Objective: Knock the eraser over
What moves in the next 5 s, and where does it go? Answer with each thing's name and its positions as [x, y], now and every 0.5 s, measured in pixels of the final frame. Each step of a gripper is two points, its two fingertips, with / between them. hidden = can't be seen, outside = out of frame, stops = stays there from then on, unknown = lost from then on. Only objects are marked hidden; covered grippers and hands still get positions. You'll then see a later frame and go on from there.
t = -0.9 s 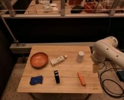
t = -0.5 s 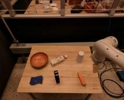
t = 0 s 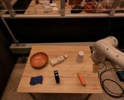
robot's right gripper: [95, 72]/[92, 58] [95, 72]/[92, 58] [91, 73]/[87, 59] [89, 75]/[84, 60] [86, 76]/[81, 62] [83, 77]/[77, 63] [80, 78]/[74, 63] [79, 78]/[72, 64] [76, 78]/[70, 64] [74, 78]/[68, 64] [73, 78]/[67, 64]

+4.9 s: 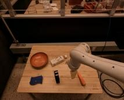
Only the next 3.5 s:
robot's right gripper: [73, 78]/[67, 64] [72, 78]/[66, 64] [71, 78]/[65, 65] [70, 77]/[64, 66] [66, 74]/[64, 69] [63, 72]/[62, 71] [61, 73]/[60, 72] [59, 73]/[58, 72]

